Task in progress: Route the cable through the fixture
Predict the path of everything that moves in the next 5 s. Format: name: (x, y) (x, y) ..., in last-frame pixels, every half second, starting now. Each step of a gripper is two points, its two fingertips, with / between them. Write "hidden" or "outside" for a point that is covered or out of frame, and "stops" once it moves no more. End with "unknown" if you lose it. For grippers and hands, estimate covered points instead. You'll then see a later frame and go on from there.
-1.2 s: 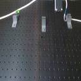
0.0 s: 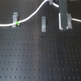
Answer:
white cable: (42, 5) (41, 5) (41, 5) (40, 7) (39, 11) (40, 14) (40, 17) (40, 18) (40, 19) (40, 20) (40, 21)
robot gripper: (51, 4)/(51, 3) (47, 7)/(47, 6) (44, 10)/(44, 8) (43, 11)/(43, 9) (40, 14)/(40, 12) (39, 17)/(38, 15) (39, 19)/(39, 17) (38, 21)/(38, 19) (38, 21)/(38, 19) (38, 22)/(38, 20) (38, 23)/(38, 21)

